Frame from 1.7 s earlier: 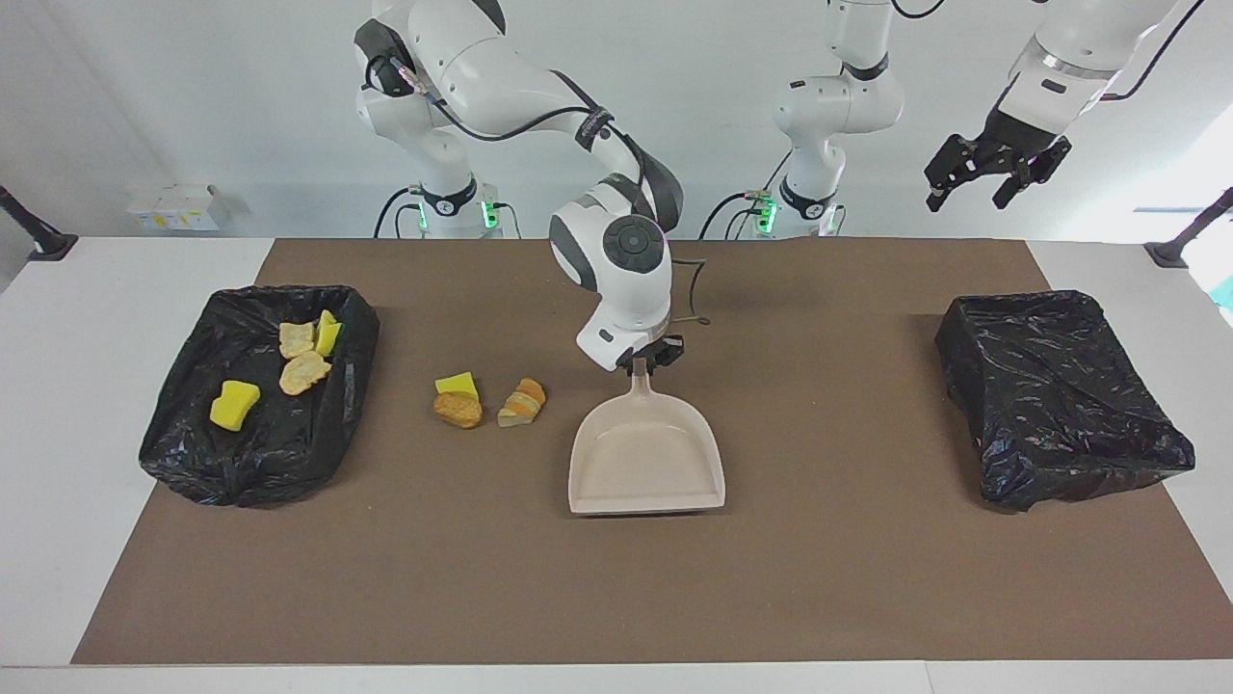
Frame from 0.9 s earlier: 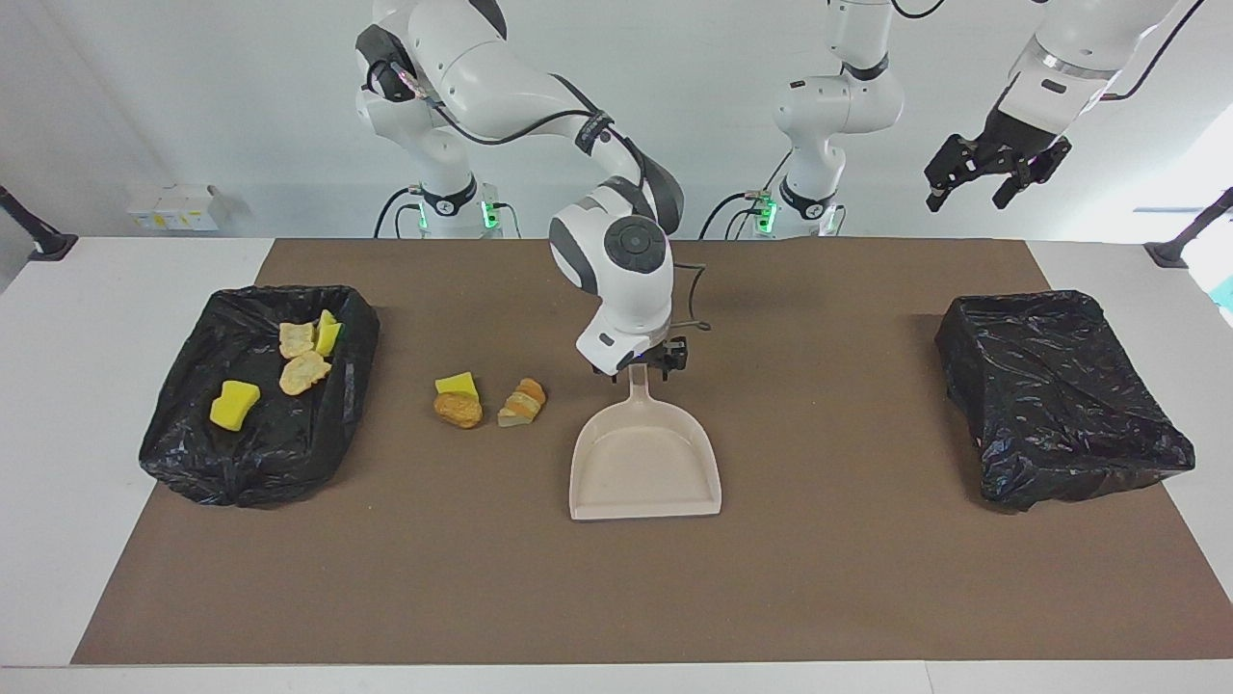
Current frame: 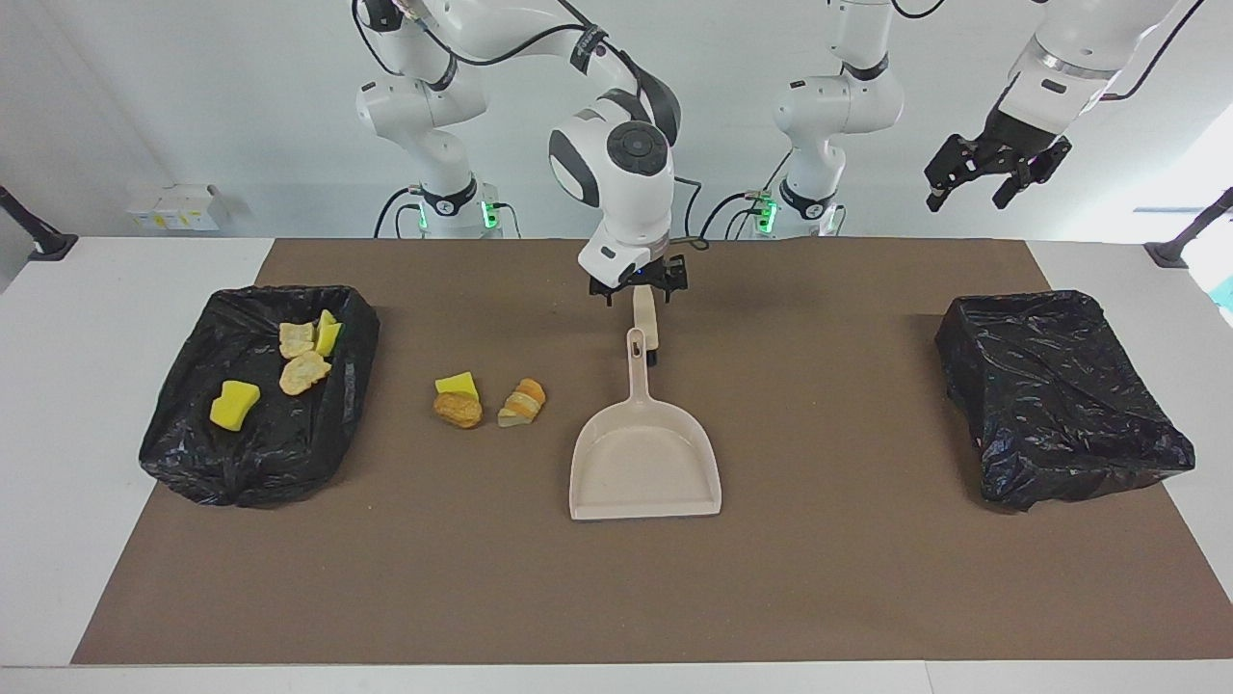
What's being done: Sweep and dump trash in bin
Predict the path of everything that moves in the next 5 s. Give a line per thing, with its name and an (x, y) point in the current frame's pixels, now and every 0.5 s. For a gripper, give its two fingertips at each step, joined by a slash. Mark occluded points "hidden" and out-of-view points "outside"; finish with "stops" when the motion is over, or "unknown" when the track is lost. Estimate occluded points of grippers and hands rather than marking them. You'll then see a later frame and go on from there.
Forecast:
beige hand brush: (645, 310) (645, 310) (645, 310) (645, 310) (647, 308) (627, 303) (577, 303) (519, 321) (460, 348) (425, 366) (417, 370)
robot's left gripper: (937, 206)/(998, 203) (937, 206)/(998, 203) (937, 206)/(998, 203) (937, 206)/(998, 203) (937, 206)/(998, 203) (937, 207)/(998, 203) (937, 207)/(998, 203) (927, 206)/(990, 204) (835, 232)/(898, 231) (761, 258)/(820, 258) (707, 295)/(764, 297)
robot's right gripper: (611, 302)/(663, 299) (606, 269)/(654, 266) (613, 269)/(656, 267) (625, 266)/(655, 265) (636, 261)/(648, 260) (623, 251)/(635, 251) (576, 241)/(589, 242) (523, 260)/(536, 262) (460, 288)/(475, 290) (425, 307)/(439, 307) (412, 312)/(426, 311)

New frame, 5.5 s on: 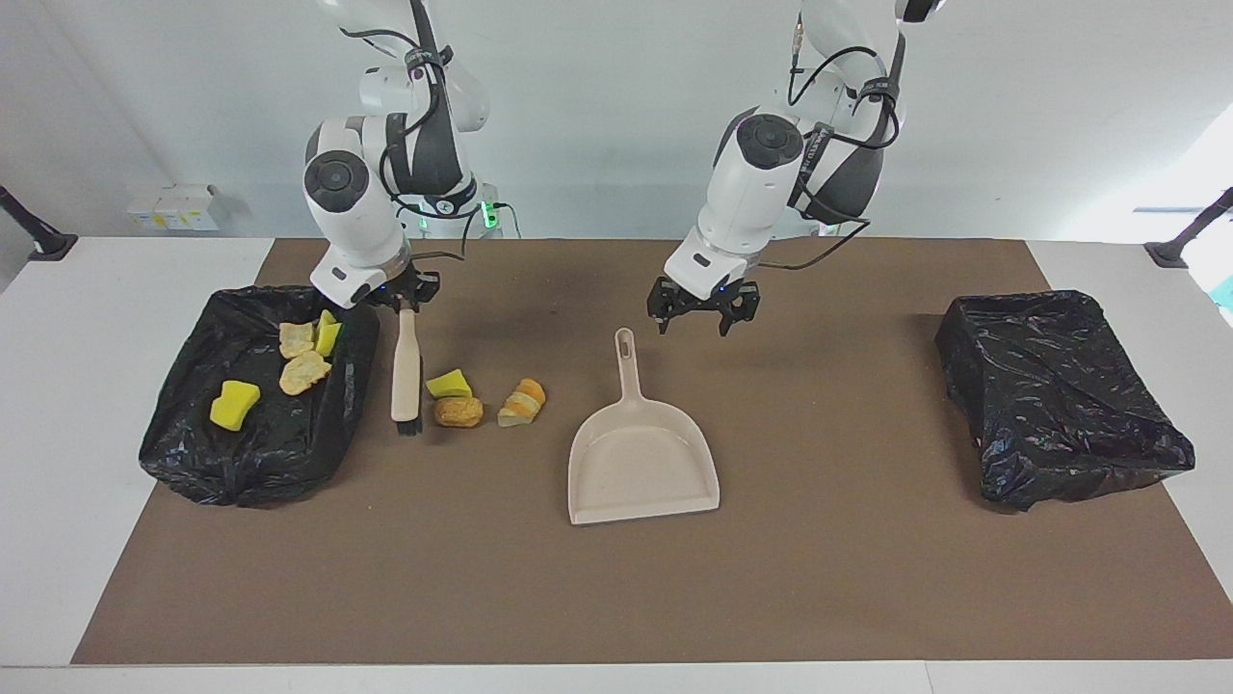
beige dustpan: (640, 455) (640, 455) (640, 455) (640, 455) (640, 455) (666, 449) (714, 421) (736, 392) (716, 384) (705, 389) (701, 389)
beige hand brush: (407, 370) (405, 374) (407, 374) (409, 376) (411, 377) (413, 378) (427, 377) (465, 374) (504, 370) (538, 370) (582, 364)
yellow sponge piece: (449, 384) (449, 384) (449, 384) (449, 384) (449, 384) (449, 384) (460, 384) (497, 384) (533, 386) (565, 385) (606, 383)
golden brown nugget: (457, 411) (457, 411) (457, 411) (457, 411) (457, 411) (457, 411) (465, 410) (500, 411) (539, 413) (568, 416) (603, 413)
striped croissant piece: (522, 401) (522, 401) (522, 401) (522, 401) (522, 401) (522, 401) (522, 401) (539, 403) (571, 407) (598, 413) (629, 418)
robot's left gripper: (666, 330)/(722, 332) (640, 351)/(694, 354) (617, 356)/(670, 361) (606, 360)/(657, 366) (623, 362)/(646, 364) (672, 360)/(690, 363) (774, 329)/(791, 339) (810, 323)/(823, 337) (791, 328)/(802, 342) (788, 342)/(796, 356) (783, 343)/(791, 357)
robot's right gripper: (401, 310)/(416, 309) (398, 317)/(413, 315) (399, 317)/(414, 316) (401, 318)/(415, 316) (402, 320)/(416, 318) (405, 322)/(419, 320) (415, 321)/(428, 320) (462, 318)/(475, 317) (499, 316)/(512, 315) (530, 317)/(543, 315) (572, 312)/(585, 312)

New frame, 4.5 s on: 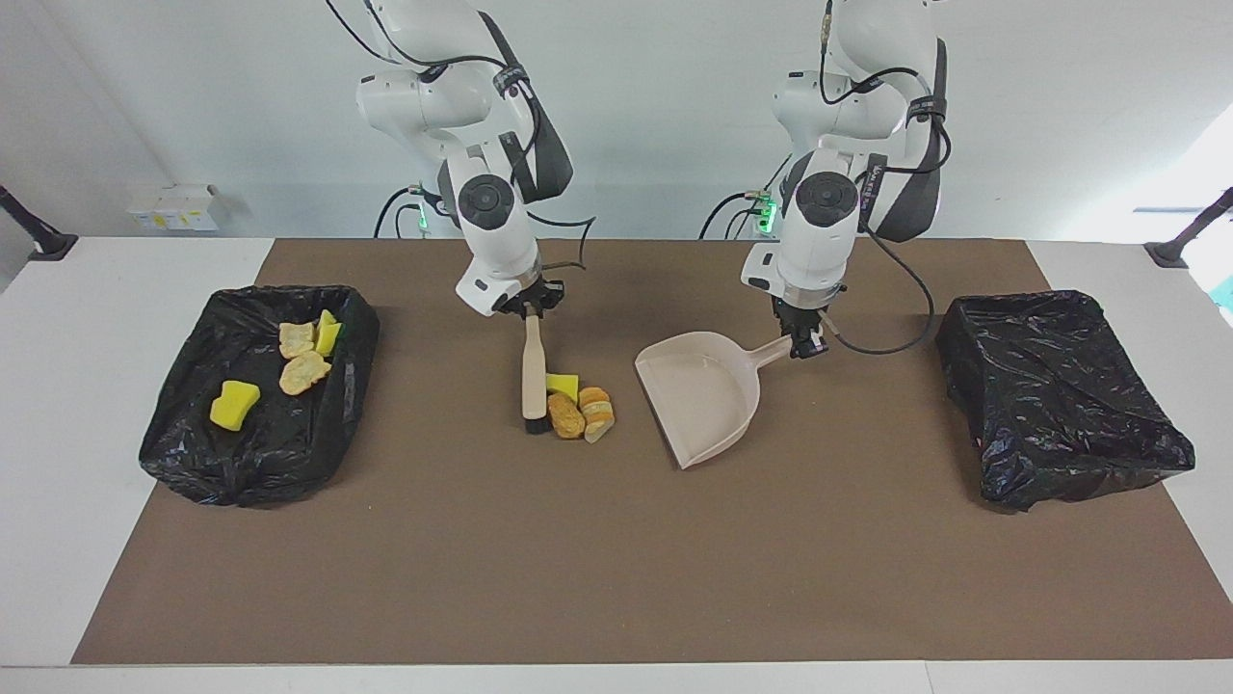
beige dustpan: (705, 389) (701, 389) (699, 389) (699, 390) (699, 391) (699, 393) (701, 395) (726, 410) (811, 421) (933, 403) (1029, 364)
beige hand brush: (534, 370) (578, 365) (628, 355) (635, 354) (596, 371) (623, 400) (659, 384) (618, 368) (598, 333) (633, 313) (651, 315)
yellow sponge piece: (561, 386) (602, 383) (654, 369) (680, 359) (680, 359) (680, 360) (680, 362) (697, 378) (766, 396) (876, 385) (970, 348)
golden brown nugget: (564, 416) (599, 414) (637, 416) (655, 418) (655, 418) (663, 420) (695, 398) (726, 406) (810, 418) (930, 401) (1023, 363)
striped croissant piece: (595, 413) (626, 418) (670, 421) (694, 423) (695, 424) (700, 427) (717, 426) (753, 438) (849, 445) (977, 422) (1072, 383)
robot's left gripper: (788, 342)/(797, 356) (783, 343)/(791, 357) (782, 343)/(791, 357) (782, 343)/(791, 357) (782, 343)/(791, 357) (781, 343)/(791, 357) (781, 343)/(791, 356) (784, 345)/(797, 356) (854, 338)/(871, 348) (960, 307)/(981, 314) (1065, 268)/(1086, 275)
robot's right gripper: (528, 317)/(541, 315) (568, 313)/(581, 312) (618, 303)/(631, 300) (626, 288)/(639, 285) (577, 310)/(591, 308) (597, 352)/(610, 349) (633, 328)/(645, 323) (581, 316)/(595, 312) (568, 278)/(582, 275) (617, 258)/(630, 256) (652, 267)/(665, 266)

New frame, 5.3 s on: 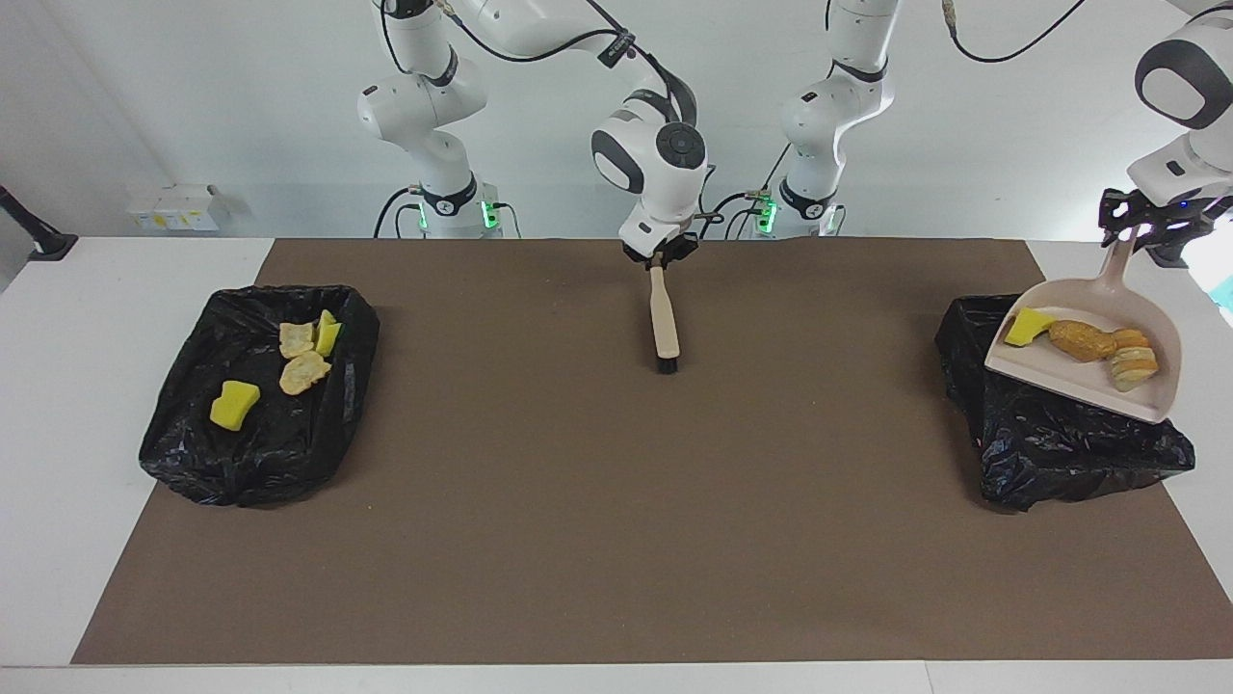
beige dustpan: (1088, 339) (1144, 326) (1152, 335) (1165, 335) (1165, 345) (1164, 344) (1152, 345) (1122, 355) (1008, 368) (853, 422) (719, 470)
yellow sponge piece: (1029, 326) (1082, 316) (1077, 326) (1090, 324) (1077, 347) (1061, 366) hidden hidden hidden (1077, 370) (1077, 370)
golden brown nugget: (1081, 339) (1121, 335) (1030, 387) (1023, 395) (1021, 399) (1021, 399) (1021, 399) (1021, 399) hidden (1021, 399) (1021, 399)
striped croissant piece: (1131, 359) (1187, 349) (1080, 395) (1055, 394) (1044, 393) (1044, 393) (1044, 393) (1044, 393) hidden (1044, 393) (1044, 393)
robot's left gripper: (1109, 243)/(1131, 249) (1188, 221)/(1214, 227) (1222, 226)/outside outside outside outside outside (1143, 236)/(1172, 239) (994, 253)/(1018, 256) (810, 314)/(830, 314) (686, 371)/(705, 371)
robot's right gripper: (649, 268)/(662, 267) (637, 255)/(683, 253) (594, 243)/(648, 240) (510, 261)/(570, 251) (399, 281)/(465, 269) (336, 276)/(408, 269) (316, 277)/(389, 271) (272, 270)/(346, 270) (263, 225)/(334, 228) stops

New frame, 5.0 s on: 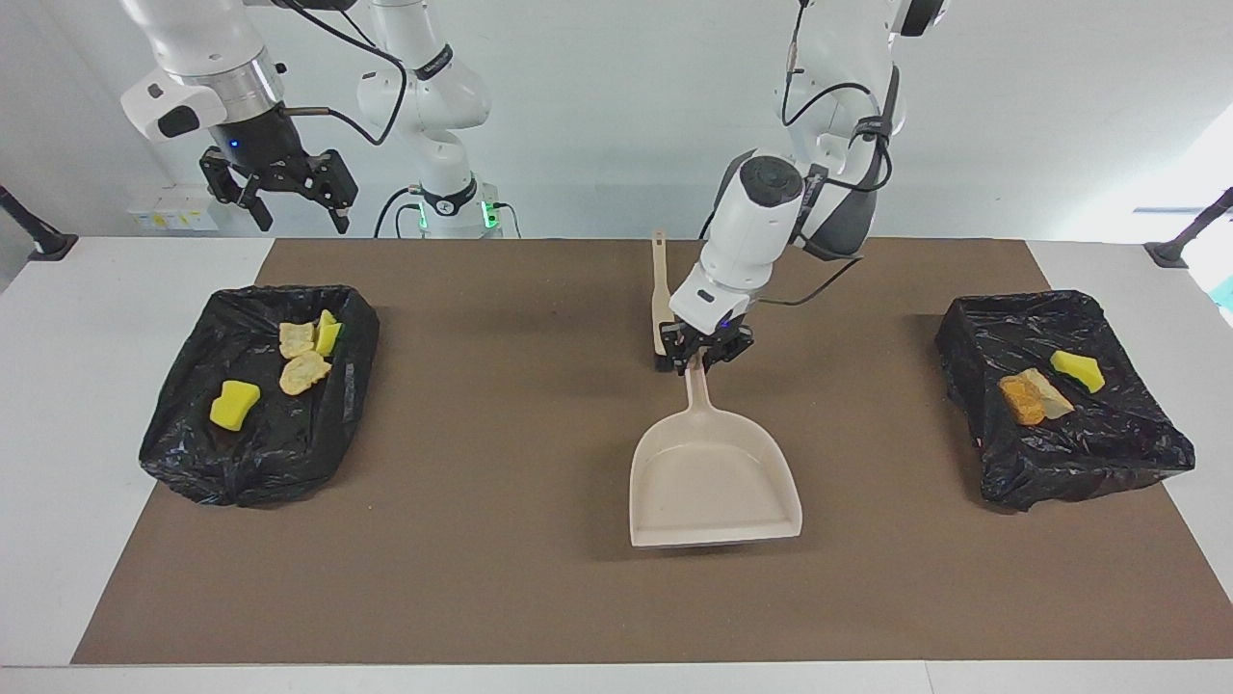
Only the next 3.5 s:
beige dustpan: (713, 472) (676, 486) (670, 487) stops
robot's left gripper: (683, 373)/(702, 373) (657, 389)/(675, 390) (647, 392)/(682, 395) (712, 371)/(766, 368) (826, 330)/(881, 325) (901, 276)/(961, 276) (921, 235)/(984, 234) (938, 226)/(1003, 224)

